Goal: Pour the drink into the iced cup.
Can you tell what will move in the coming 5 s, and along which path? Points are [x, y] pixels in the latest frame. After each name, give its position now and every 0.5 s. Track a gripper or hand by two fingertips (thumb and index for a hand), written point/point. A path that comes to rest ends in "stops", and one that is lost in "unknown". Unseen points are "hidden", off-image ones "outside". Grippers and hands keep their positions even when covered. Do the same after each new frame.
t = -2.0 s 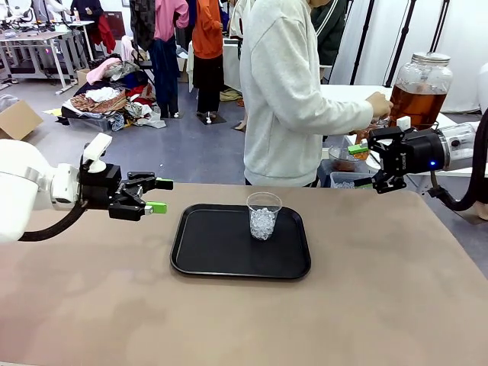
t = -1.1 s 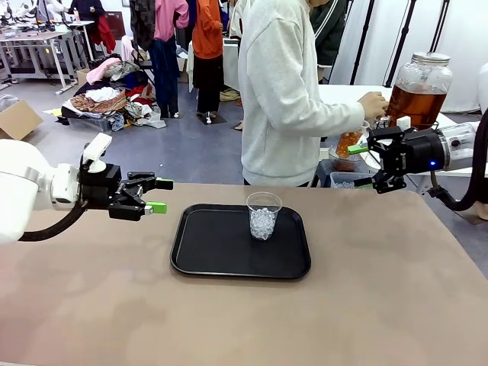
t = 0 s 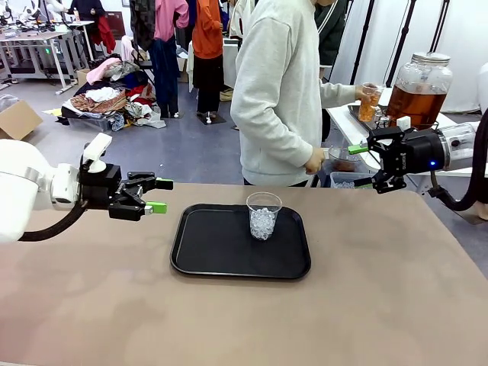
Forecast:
hand on the left: [323, 156]/[321, 164] [318, 159]/[315, 166] [312, 161]/[310, 168] [309, 162]/[306, 169] [300, 165]/[296, 174] [297, 167]/[294, 176] [295, 166]/[291, 175] [279, 167]/[276, 175] [244, 172]/[243, 180] [225, 177]/[223, 184] [224, 177]/[222, 185]
hand on the right: [371, 98]/[380, 91] [379, 100]/[387, 94] [387, 102]/[394, 97] [390, 103]/[397, 99] [362, 106]/[367, 109] [334, 137]/[332, 144] outside outside [306, 170]/[310, 176] [298, 157]/[300, 164] [287, 150]/[283, 159]

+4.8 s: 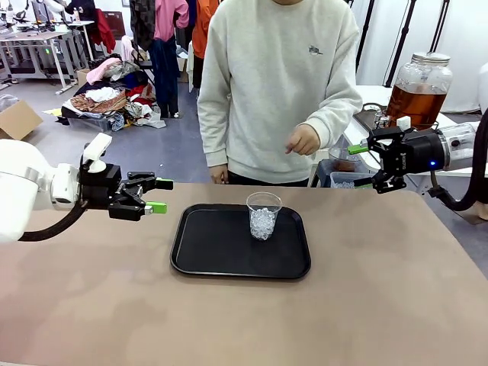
hand on the left: [226, 177]/[224, 185] [220, 178]/[218, 185] [214, 179]/[212, 186] [211, 180]/[208, 187] [208, 181]/[206, 187] [209, 180]/[207, 187] [211, 179]/[209, 186] stops
hand on the right: [290, 145]/[287, 153] [282, 158]/[278, 169] [274, 171]/[269, 186] [271, 175]/[266, 192] [271, 174]/[266, 191] [271, 171]/[267, 189] [271, 168]/[268, 186] stops
robot's right gripper: [354, 184]/[349, 152] [354, 184]/[349, 152] [354, 184]/[349, 152] [354, 184]/[349, 152] [354, 184]/[349, 152] [354, 184]/[349, 152] [353, 180]/[350, 156] [352, 180]/[352, 170] [352, 180]/[352, 170] [338, 178]/[341, 183] [320, 189]/[320, 205]

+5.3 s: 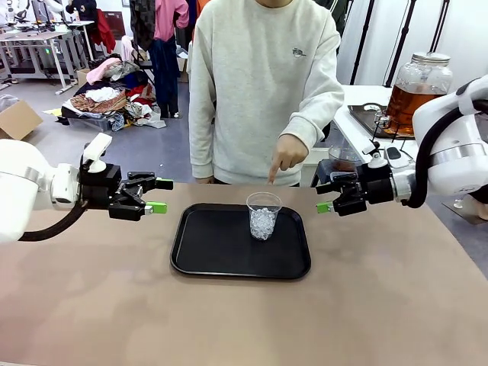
hand on the right: [273, 166]/[270, 185] [273, 166]/[269, 185] [273, 166]/[270, 184] [272, 166]/[269, 184] [272, 160]/[269, 184] [270, 160]/[267, 186] [290, 154]/[292, 163] [297, 161]/[300, 166] [299, 172]/[302, 176] [300, 180]/[304, 184] [300, 181]/[304, 185]
robot's right gripper: [317, 191]/[317, 207] [317, 191]/[317, 207] [309, 195]/[311, 215] [295, 202]/[298, 222] [293, 201]/[296, 221] [291, 202]/[295, 222] [284, 206]/[287, 225] [278, 208]/[282, 227] [272, 210]/[276, 229] [268, 209]/[272, 228] [261, 209]/[263, 227]

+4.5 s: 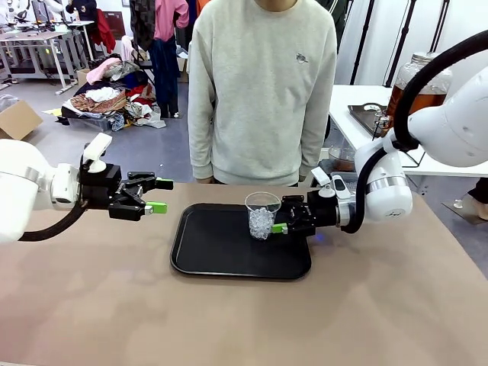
clear plastic cup with ice: [262, 216] [260, 215] [258, 214] [257, 214] [256, 214] [254, 214] [257, 208] [271, 179] [277, 158] stops
hand on the right: [300, 180]/[304, 184] [300, 181]/[304, 185] [300, 182]/[304, 187] outside outside outside outside outside [299, 165]/[304, 171] [285, 126]/[291, 133] [290, 135]/[277, 137]
robot's right gripper: [268, 209]/[272, 228] [261, 209]/[263, 227] [258, 203]/[258, 220] [253, 205]/[253, 221] [252, 205]/[251, 221] [248, 208]/[248, 219] [250, 203]/[250, 214] [264, 171]/[268, 180] [270, 147]/[274, 155] stops

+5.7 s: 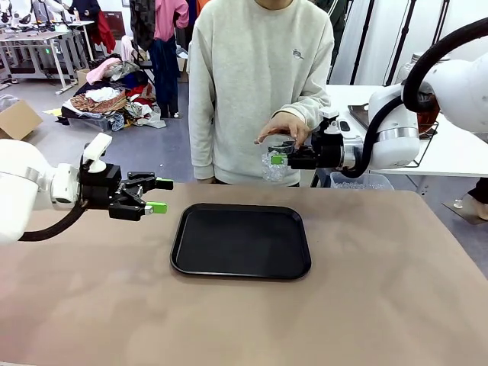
clear plastic cup with ice: [276, 159] [275, 159] [275, 159] [275, 158] [275, 154] [274, 147] [275, 142] [283, 141] [291, 140] [327, 130] [350, 133]
hand on the left: [215, 180]/[212, 187] [212, 181]/[210, 188] [209, 182]/[207, 188] [210, 183]/[207, 189] [212, 181]/[209, 188] [213, 180]/[211, 187] [218, 178]/[215, 186] [230, 174]/[227, 183] [243, 170]/[240, 181] [326, 129]/[332, 133] [362, 116]/[368, 117]
hand on the right: [297, 147]/[257, 142] [294, 149]/[257, 145] [294, 148]/[258, 144] [293, 147]/[257, 143] [292, 146]/[257, 138] [291, 144]/[258, 131] [291, 142]/[261, 126] [297, 142]/[271, 124] [303, 143]/[282, 123] [342, 125]/[320, 115] [354, 126]/[343, 121]
robot's right gripper: [268, 151]/[271, 159] [268, 151]/[271, 159] [268, 151]/[271, 159] [268, 151]/[271, 159] [268, 149]/[271, 157] [275, 151]/[280, 161] [294, 159]/[298, 169] [298, 174]/[304, 188] [304, 182]/[310, 198] [307, 185]/[313, 203] [308, 186]/[314, 204]

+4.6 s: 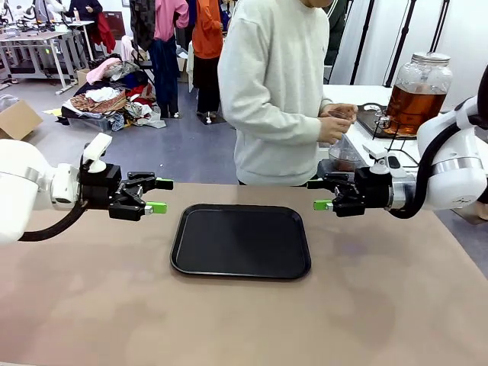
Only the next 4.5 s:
clear plastic cup with ice: [335, 128] [353, 135] [365, 141] stops
hand on the left: [343, 121]/[351, 124] [366, 114]/[372, 115] [383, 109]/[388, 107] [387, 108]/[392, 106] [389, 108]/[395, 106] [390, 108]/[395, 106] [390, 108]/[396, 106] [390, 108]/[396, 106] [386, 109]/[392, 107] [382, 110]/[387, 109]
hand on the right: [350, 122]/[328, 114] [353, 129]/[347, 123] [354, 141]/[363, 134] [358, 138]/[367, 133] [360, 136]/[369, 132] [361, 136]/[369, 132] [361, 136]/[369, 132] [361, 136]/[369, 132] [359, 137]/[368, 132] [357, 138]/[368, 133]

